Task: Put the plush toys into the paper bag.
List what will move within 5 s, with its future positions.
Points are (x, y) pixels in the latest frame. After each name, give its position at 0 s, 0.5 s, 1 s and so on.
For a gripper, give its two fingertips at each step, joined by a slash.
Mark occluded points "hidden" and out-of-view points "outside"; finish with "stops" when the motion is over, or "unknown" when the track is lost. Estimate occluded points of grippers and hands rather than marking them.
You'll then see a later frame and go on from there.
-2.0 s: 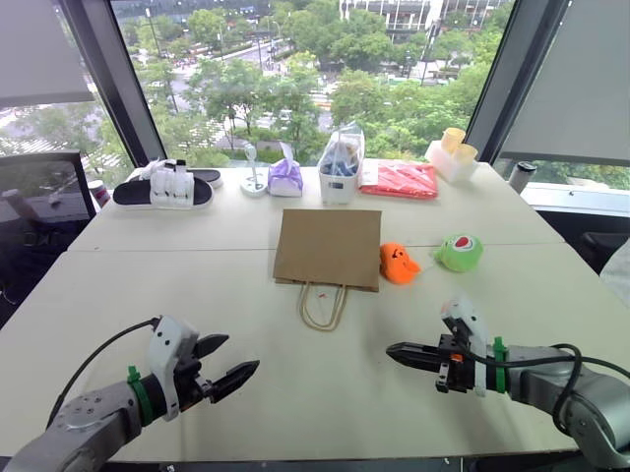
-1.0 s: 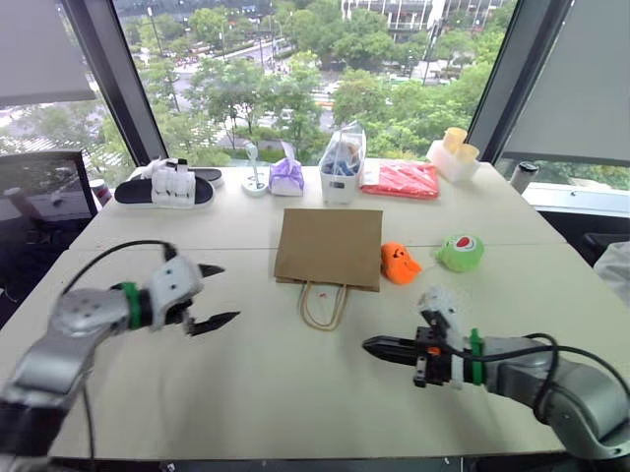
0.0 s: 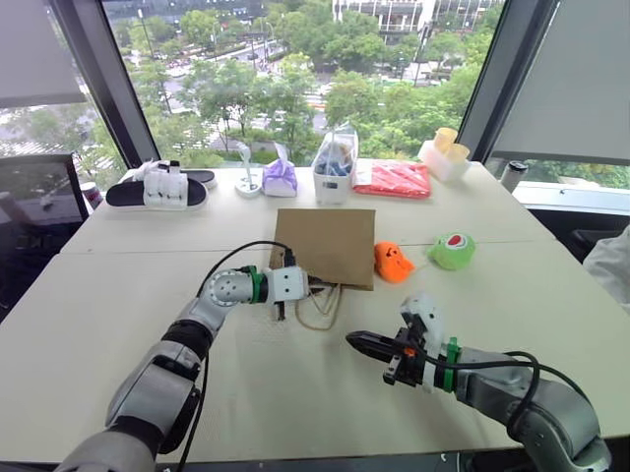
brown paper bag: (322, 250) (322, 259) (324, 271) (312, 277) (310, 272) (307, 270) (303, 267) (302, 268) (300, 269) (293, 277) (282, 284)
orange plush toy: (393, 263) (387, 262) (381, 261) (381, 261) (381, 261) (378, 260) (375, 260) (391, 249) (407, 239) (358, 267) (312, 280)
green plush toy: (453, 252) (445, 249) (437, 247) stops
left gripper: (325, 289)/(323, 283) (332, 281)/(330, 277) (342, 272)/(340, 268) (335, 252)/(333, 249) (327, 211)/(324, 209) (319, 217)/(316, 215) (313, 226)/(310, 224) (314, 227)/(311, 225) (314, 228)/(311, 225) (321, 225)/(318, 222) (328, 225)/(325, 222)
right gripper: (345, 337)/(348, 335) (331, 320)/(335, 317) (314, 298)/(318, 294) (308, 293)/(313, 289) (305, 298)/(311, 294) (334, 277)/(348, 271) (371, 250)/(394, 241) (384, 248)/(402, 238) (398, 246)/(409, 236) (349, 271)/(358, 261) (301, 282)/(309, 270)

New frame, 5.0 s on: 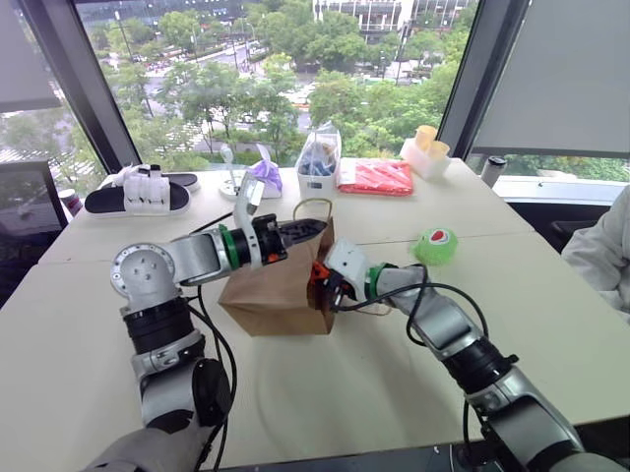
orange plush toy: (312, 280) (308, 285) (302, 289) (299, 291) (296, 293) (295, 294) (299, 297) (301, 300) (303, 302) (302, 304) (306, 301)
green plush toy: (435, 246) (435, 246) (435, 246) (433, 245) (432, 244) (413, 213) (356, 264) (325, 287) (319, 278) (303, 275) (306, 273)
left gripper: (328, 225)/(325, 222) (324, 227)/(321, 224) (319, 226)/(316, 224) (317, 232)/(314, 230) (316, 238)/(313, 236) (316, 232)/(313, 230) (325, 236)/(322, 233) (327, 234)/(324, 231) (324, 233)/(321, 230) stops
right gripper: (301, 282)/(309, 270) (303, 283)/(317, 255) (322, 279)/(337, 236) (362, 265)/(378, 238) (401, 250)/(420, 239) (411, 219)/(422, 211) (363, 271)/(372, 258) (339, 292)/(349, 273) (346, 276)/(364, 249) (364, 273)/(388, 243) (385, 287)/(407, 279)

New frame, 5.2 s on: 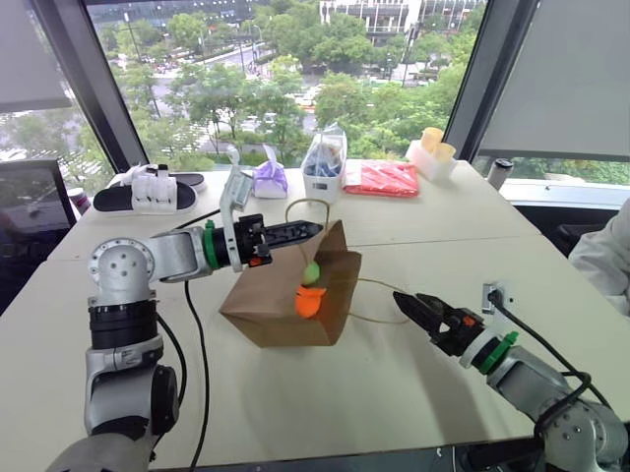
brown paper bag: (292, 289) (293, 288) (312, 289) (342, 290) (355, 290) (359, 290) (365, 290) (367, 290) (373, 291) (379, 293) (384, 291)
orange plush toy: (308, 300) (310, 299) (324, 301) (346, 307) (354, 309) (357, 309) (360, 310) (359, 310) hidden hidden hidden
green plush toy: (307, 272) (309, 272) (326, 273) (352, 275) (362, 276) (365, 277) (369, 277) (368, 277) (370, 277) hidden hidden
left gripper: (323, 227)/(320, 225) (327, 229)/(324, 227) (328, 230)/(326, 228) (328, 231)/(325, 229) (318, 237)/(314, 235) (301, 270)/(289, 262) (317, 314)/(293, 291) (345, 328)/(319, 296) (363, 334)/(335, 299) (364, 323)/(346, 303) (351, 299)/(346, 294)
right gripper: (393, 292)/(414, 294) (394, 278)/(403, 279) (396, 257)/(400, 257) (397, 234)/(400, 233) (411, 242)/(416, 241) (408, 283)/(413, 283) (367, 313)/(371, 312) (358, 315)/(362, 313) (349, 313)/(353, 311) (349, 308)/(353, 306) (359, 313)/(363, 311)

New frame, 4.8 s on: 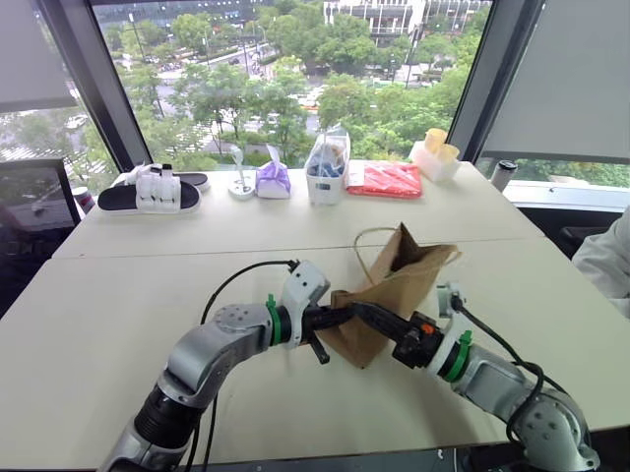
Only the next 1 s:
brown paper bag: (385, 294) (382, 287) (371, 272)
left gripper: (357, 311)/(352, 307) (342, 280)/(337, 275) (329, 255)/(325, 252)
right gripper: (350, 305)/(354, 303) (371, 325)/(375, 324) (379, 344)/(383, 342)

